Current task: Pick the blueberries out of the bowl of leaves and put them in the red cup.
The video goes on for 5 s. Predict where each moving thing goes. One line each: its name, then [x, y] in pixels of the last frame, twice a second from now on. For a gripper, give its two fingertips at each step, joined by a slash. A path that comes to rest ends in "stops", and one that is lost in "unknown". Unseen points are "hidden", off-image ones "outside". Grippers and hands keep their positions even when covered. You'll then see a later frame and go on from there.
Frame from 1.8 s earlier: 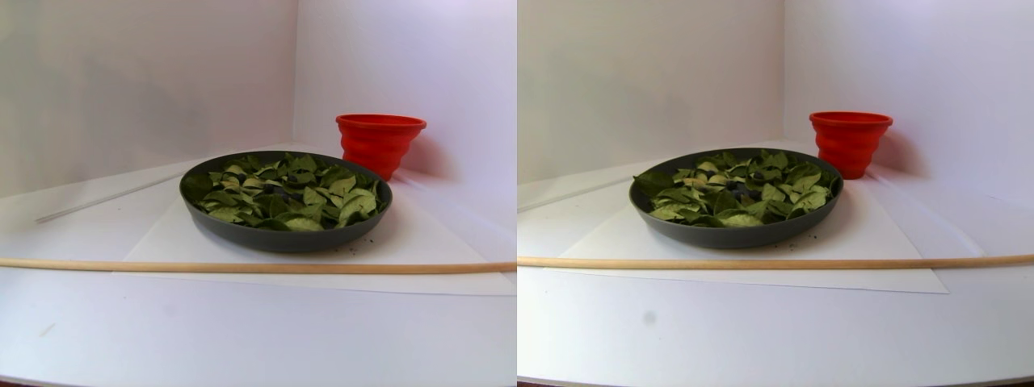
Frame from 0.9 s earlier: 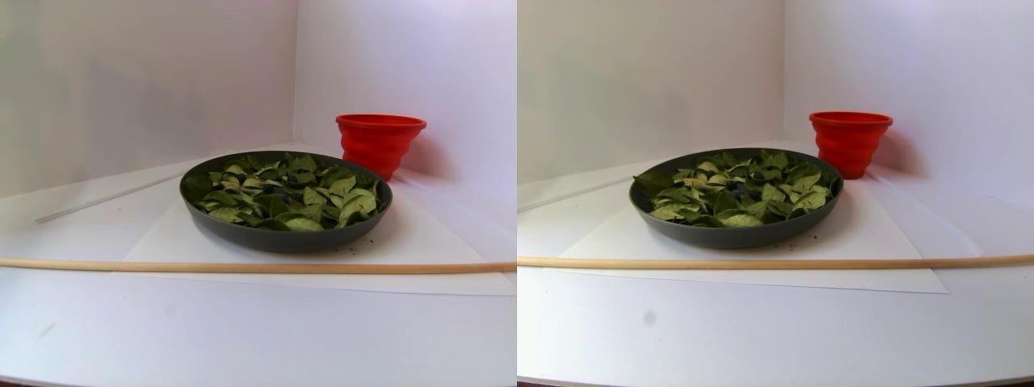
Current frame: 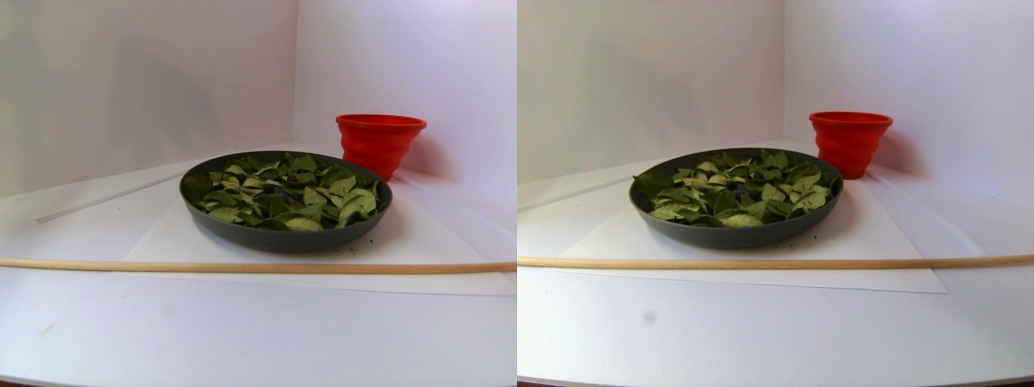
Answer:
black gripper with pink fingertips: outside outside outside outside [274, 28]/[310, 23] [273, 62]/[307, 58] [275, 89]/[307, 86] [275, 111]/[306, 109] [271, 139]/[304, 137] [271, 160]/[303, 158] [268, 170]/[301, 169]

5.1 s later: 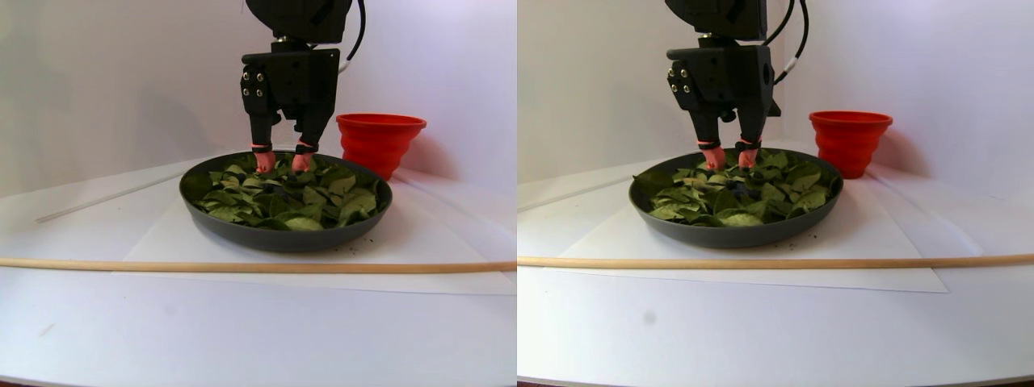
round dark blueberry: [279, 190] [279, 190] [279, 190] [279, 190] [279, 191] [279, 192] [280, 189] [281, 183] [289, 166] [300, 147] [323, 126]
black gripper with pink fingertips: [267, 173]/[299, 173] [268, 182]/[299, 182] [267, 192]/[296, 193] [264, 196]/[294, 200] [263, 198]/[294, 204] [265, 198]/[293, 204] [267, 194]/[293, 199] [267, 188]/[294, 189] [276, 171]/[302, 171] [288, 151]/[313, 150] [312, 131]/[336, 127]

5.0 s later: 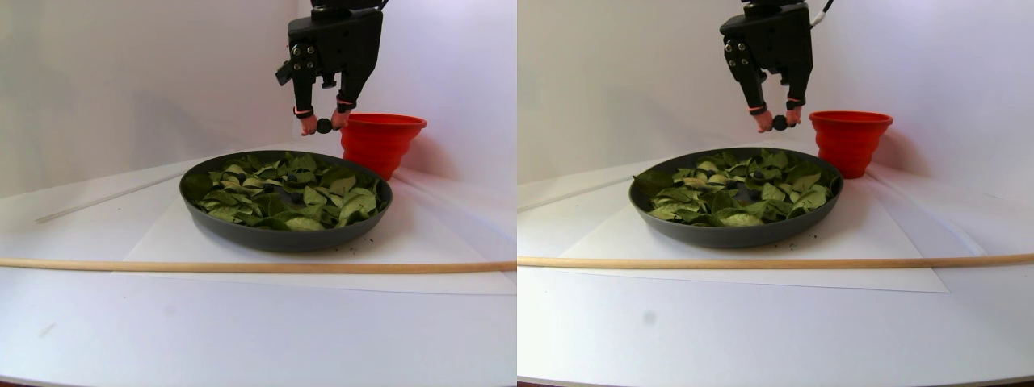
round dark blueberry: [323, 126] [337, 106] [350, 98] [362, 97] [372, 97] hidden hidden hidden hidden hidden hidden
black gripper with pink fingertips: [312, 131]/[336, 127] [324, 113]/[349, 107] [338, 105]/[362, 98] [351, 103]/[375, 97] [360, 103]/[385, 97] [360, 103]/[389, 97] [358, 104]/[389, 98] [342, 104]/[371, 97] [321, 111]/[351, 107] [304, 117]/[334, 114] [288, 122]/[318, 120]

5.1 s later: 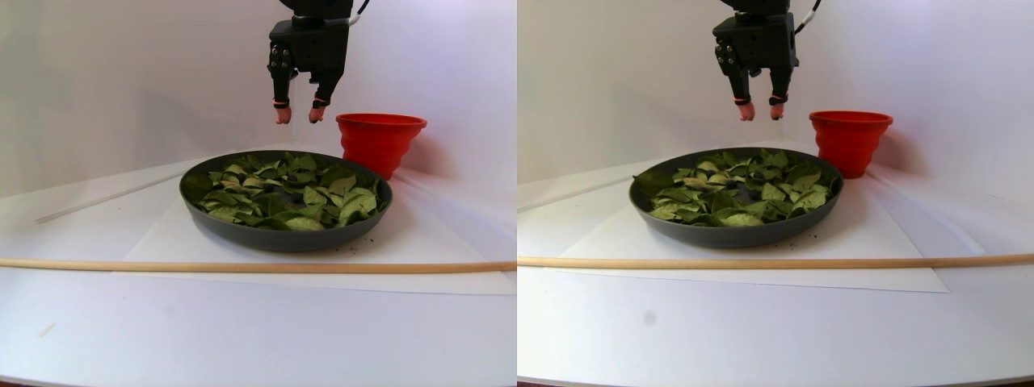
black gripper with pink fingertips: [284, 123]/[315, 121] [279, 138]/[310, 136] [280, 157]/[311, 156] [283, 166]/[312, 166] [282, 167]/[311, 167] [278, 170]/[307, 172] [278, 175]/[307, 176] [279, 178]/[308, 180] stops

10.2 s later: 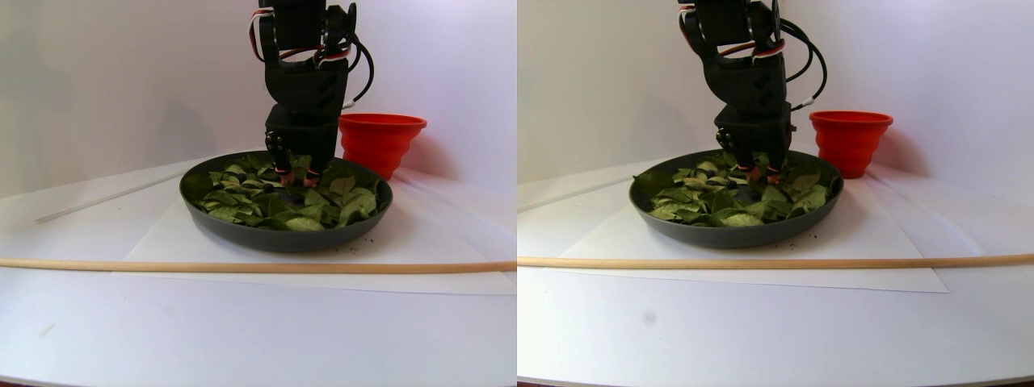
small dark blueberry: [297, 184] [299, 171] [301, 158] [311, 141] [324, 124] [338, 114] [354, 103] [370, 89] [378, 94] hidden hidden
black gripper with pink fingertips: [288, 184]/[309, 185] [289, 173]/[309, 173] [292, 160]/[311, 160] [301, 145]/[320, 143] [314, 128]/[333, 125] [329, 117]/[349, 113] [344, 106]/[365, 101] [360, 92]/[381, 87] [367, 100]/[391, 94] [365, 104]/[389, 98] [359, 105]/[385, 100]

